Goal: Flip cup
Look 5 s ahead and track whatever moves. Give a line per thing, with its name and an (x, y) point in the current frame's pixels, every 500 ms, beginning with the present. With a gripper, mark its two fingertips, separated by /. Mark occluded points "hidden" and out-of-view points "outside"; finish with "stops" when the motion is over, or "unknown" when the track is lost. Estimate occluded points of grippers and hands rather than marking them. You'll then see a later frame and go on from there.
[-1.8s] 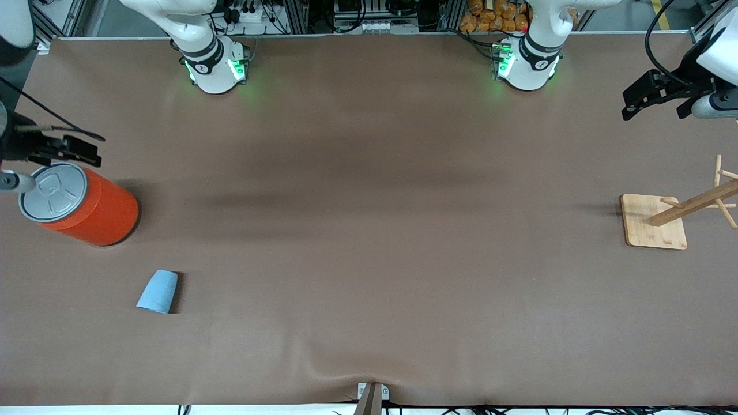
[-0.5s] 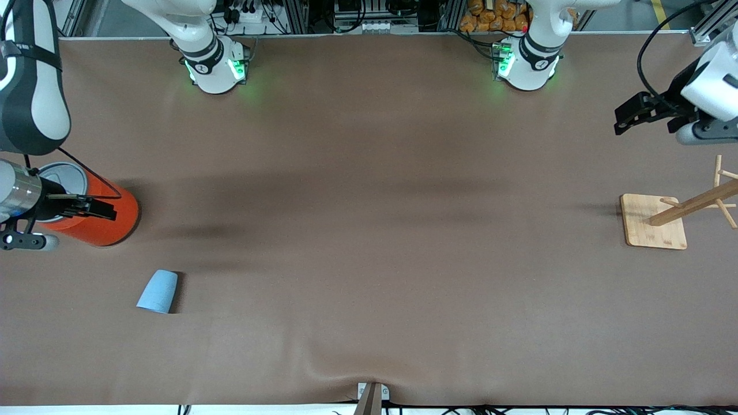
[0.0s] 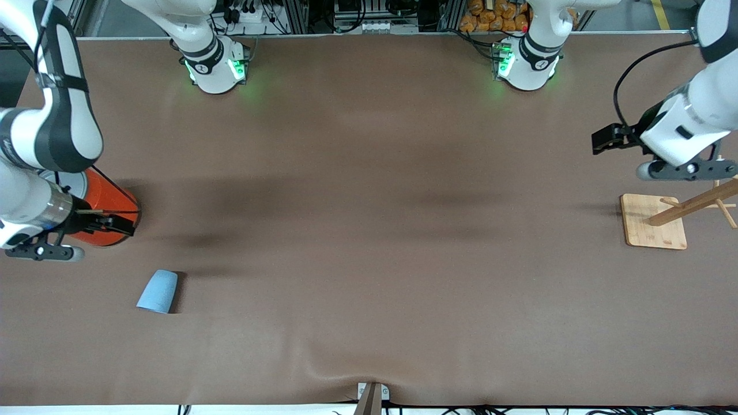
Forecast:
light blue cup: (158, 292) (158, 292) (158, 292) (158, 292) (158, 292) (160, 294) (163, 296) (176, 294) (215, 280) (269, 257) (308, 238)
robot's left gripper: (595, 151)/(641, 150) (580, 159)/(624, 160) (577, 161)/(621, 162) (579, 162)/(623, 163) (583, 162)/(628, 163) (583, 162)/(628, 163) (584, 163)/(629, 163) (584, 163)/(629, 163) stops
robot's right gripper: (94, 230)/(130, 232) (118, 255)/(151, 256) (134, 273)/(166, 274) (141, 284)/(172, 283) (144, 291)/(175, 290) (144, 296)/(171, 295) (148, 301)/(176, 299) (157, 294)/(186, 288) (200, 282)/(228, 269) (260, 262)/(279, 239) (293, 248)/(307, 223)

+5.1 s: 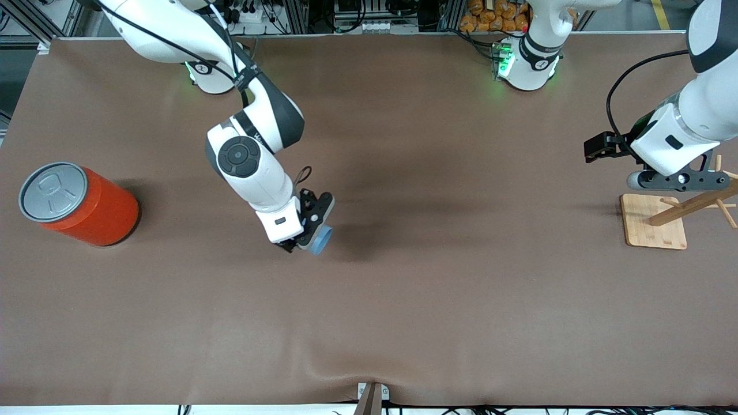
light blue cup: (312, 236) (348, 221) (371, 222) (376, 228) (372, 235) stops
robot's left gripper: (588, 159)/(634, 160) (589, 155)/(635, 156) (545, 156)/(584, 161) (483, 180)/(516, 186) (452, 200)/(480, 203) (430, 216)/(452, 217) (413, 225)/(430, 225) (390, 232)/(403, 232) (384, 234)/(395, 236) (383, 242)/(394, 245) (372, 238)/(383, 241)
robot's right gripper: (298, 245)/(312, 220) (337, 228)/(348, 202) (366, 232)/(372, 207) (375, 234)/(380, 210) (376, 240)/(382, 210) (364, 231)/(378, 200) (291, 254)/(316, 223) (185, 280)/(222, 256) (83, 266)/(127, 252) (61, 227)/(105, 215) (61, 198)/(105, 192)

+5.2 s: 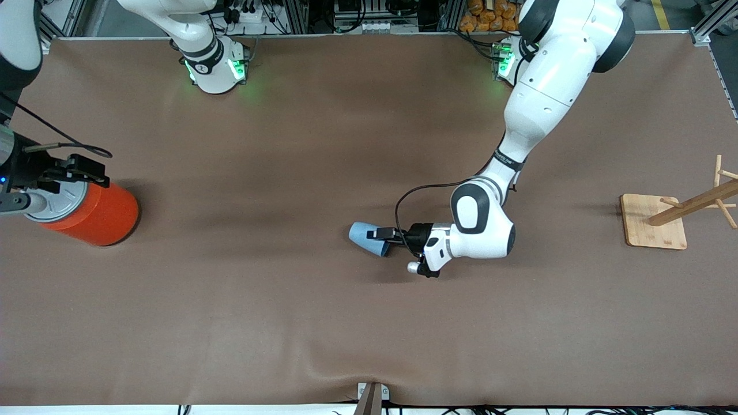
light blue cup: (370, 239) (369, 240) (384, 240) (467, 233) (523, 222) (536, 214) (538, 211) stops
robot's left gripper: (366, 235)/(377, 238) (367, 238)/(368, 238) (379, 240)/(380, 240) (457, 231)/(459, 231) (515, 219)/(516, 219) (527, 212)/(529, 212) (528, 210)/(535, 209) (533, 213)/(565, 208) (555, 194)/(597, 190) (611, 161)/(662, 162) (624, 146)/(676, 147)
robot's right gripper: (61, 188)/(107, 183) (66, 168)/(112, 166) (59, 157)/(105, 157) (54, 155)/(101, 156) stops

